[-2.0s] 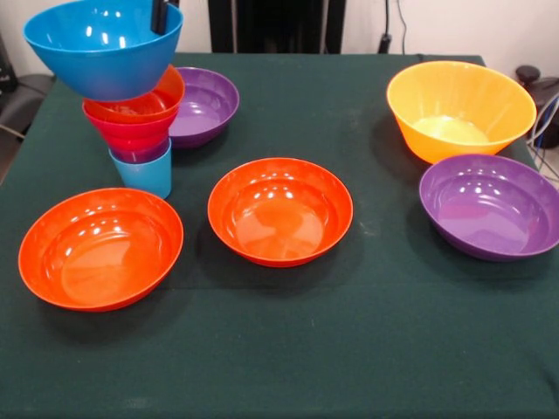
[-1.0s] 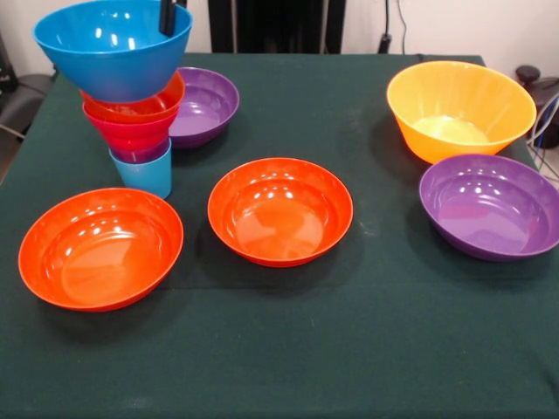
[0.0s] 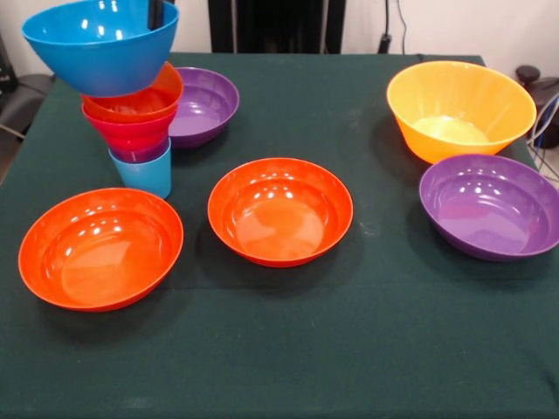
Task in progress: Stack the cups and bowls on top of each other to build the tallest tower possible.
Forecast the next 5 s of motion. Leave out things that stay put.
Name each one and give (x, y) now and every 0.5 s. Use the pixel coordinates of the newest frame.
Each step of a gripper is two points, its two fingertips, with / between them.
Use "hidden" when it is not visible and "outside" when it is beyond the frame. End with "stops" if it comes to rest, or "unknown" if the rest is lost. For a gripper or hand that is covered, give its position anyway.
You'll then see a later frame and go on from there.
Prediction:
large blue bowl: (100, 44) (85, 41) (92, 41) (106, 40) (115, 40) (116, 40) (117, 40) (118, 40) (118, 40) (121, 39) (123, 39)
gripper: (163, 30)/(163, 30) (150, 27)/(150, 27) (156, 27)/(156, 27) (176, 27)/(176, 27) (175, 25)/(175, 25) (174, 25)/(174, 25) (176, 26)/(176, 26) (177, 26)/(177, 26) (177, 26)/(177, 26) (182, 25)/(182, 25) (184, 25)/(184, 25)

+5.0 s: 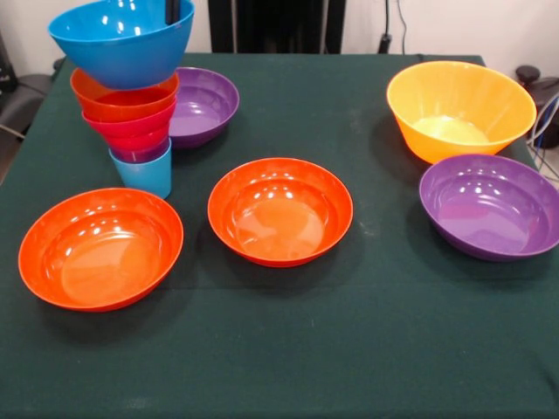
large blue bowl: (122, 39) (128, 40) (134, 42) (138, 45) (143, 50) (141, 51) (126, 48) (120, 47) (135, 49) (146, 48) (120, 42)
gripper: (183, 25)/(183, 25) (189, 25)/(189, 25) (197, 27)/(197, 27) (198, 29)/(198, 29) (204, 33)/(204, 33) (202, 33)/(202, 33) (187, 30)/(187, 30) (183, 28)/(183, 28) (196, 30)/(196, 30) (207, 31)/(207, 31) (188, 27)/(188, 27)

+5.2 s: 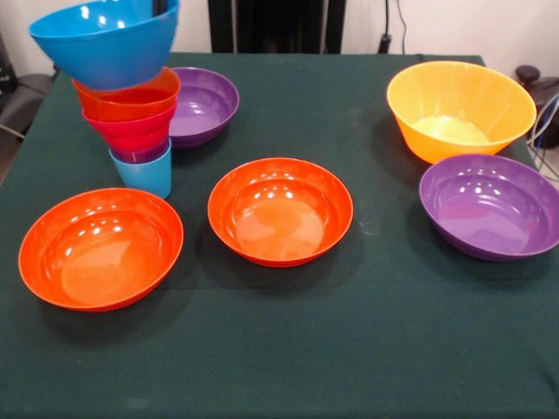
large blue bowl: (106, 40) (89, 39) (93, 40) (113, 44) (114, 44) (113, 45) (113, 46) (116, 46) (117, 46) (118, 48) (120, 53)
gripper: (170, 24)/(170, 24) (155, 24)/(155, 24) (159, 24)/(159, 24) (176, 28)/(176, 28) (176, 28)/(176, 28) (174, 28)/(174, 28) (174, 29)/(174, 29) (175, 30)/(175, 30) (175, 29)/(175, 29) (176, 31)/(176, 31) (181, 39)/(181, 39)

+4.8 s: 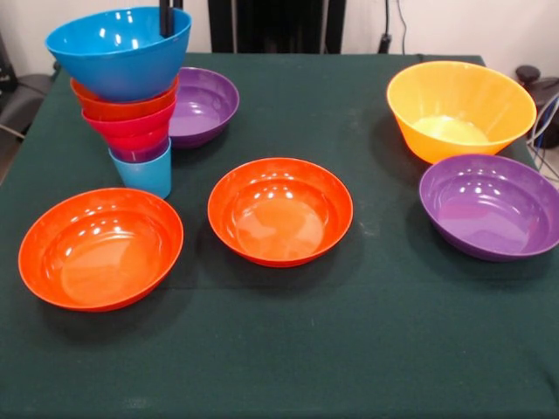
gripper: (177, 36)/(177, 36) (181, 40)/(181, 40) (178, 40)/(178, 40) (193, 42)/(174, 41) (209, 43)/(187, 42) (221, 34)/(200, 31) (208, 23)/(186, 17) (187, 13)/(160, 5) (187, 3)/outside outside outside

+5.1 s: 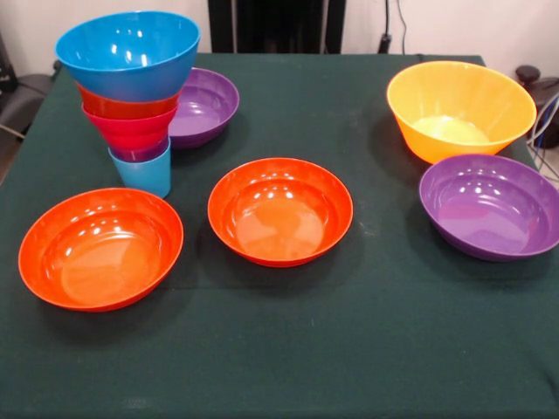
gripper: outside outside outside (338, 21)/(322, 17) (353, 69)/(337, 69) (328, 95)/(310, 96) (324, 123)/(308, 126) (333, 131)/(319, 134) (322, 131)/(307, 134) (308, 141)/(291, 144) (310, 153)/(294, 156)

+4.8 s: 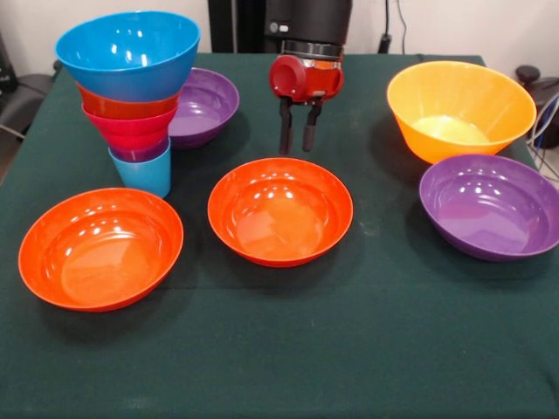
shallow orange bowl: (280, 211) (280, 211) (279, 212) (279, 212) (279, 212) (274, 209) (264, 206) (263, 201) (266, 201) (261, 187) (256, 171)
gripper: (310, 152)/(293, 155) (314, 158)/(296, 160) (316, 169)/(298, 172) (308, 180)/(290, 183) (303, 182)/(286, 185) (300, 183)/(300, 183) (294, 180)/(294, 180) (294, 177)/(294, 177) (297, 177)/(297, 177) (299, 168)/(299, 168) (301, 151)/(301, 151)

